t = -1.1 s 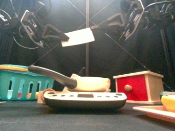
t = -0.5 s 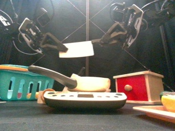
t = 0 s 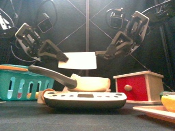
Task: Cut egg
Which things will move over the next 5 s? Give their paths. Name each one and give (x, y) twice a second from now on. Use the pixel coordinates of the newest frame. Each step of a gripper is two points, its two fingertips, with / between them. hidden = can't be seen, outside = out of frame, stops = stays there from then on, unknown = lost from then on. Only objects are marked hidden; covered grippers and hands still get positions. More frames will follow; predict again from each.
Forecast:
toy cleaver with white blade and dark handle: (83, 60) (82, 65) (82, 68) (82, 68) (82, 68) (83, 69) (85, 70) (88, 70) (90, 71) (92, 72) (92, 73)
left gripper: (68, 60)/(67, 59) (68, 63)/(67, 63) (68, 65)/(67, 64) (68, 65)/(67, 64) (68, 65)/(67, 64) (69, 67)/(68, 66) (71, 68)/(70, 67) (74, 68)/(73, 68) (76, 69)/(75, 68) (77, 71)/(76, 70) (77, 72)/(77, 72)
right gripper: (104, 57)/(106, 58) (105, 63)/(107, 65) (105, 66)/(107, 68) (105, 67)/(107, 68) (105, 67)/(107, 69) (106, 68)/(108, 70) (108, 68)/(111, 70) (111, 68)/(113, 70) (113, 69)/(116, 70) (114, 70)/(116, 71) (115, 71)/(117, 72)

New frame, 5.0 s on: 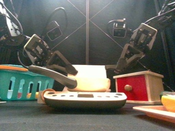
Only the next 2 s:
toy cleaver with white blade and dark handle: (92, 73) (92, 74) (92, 75) (92, 76) (92, 78)
left gripper: (77, 72)/(77, 72) (77, 72)/(77, 72) (78, 75)/(77, 74) (78, 75)/(77, 75) (77, 78)/(76, 77)
right gripper: (115, 71)/(117, 72) (116, 73)/(118, 74) (116, 74)/(118, 75) (116, 74)/(118, 75) (116, 76)/(118, 77)

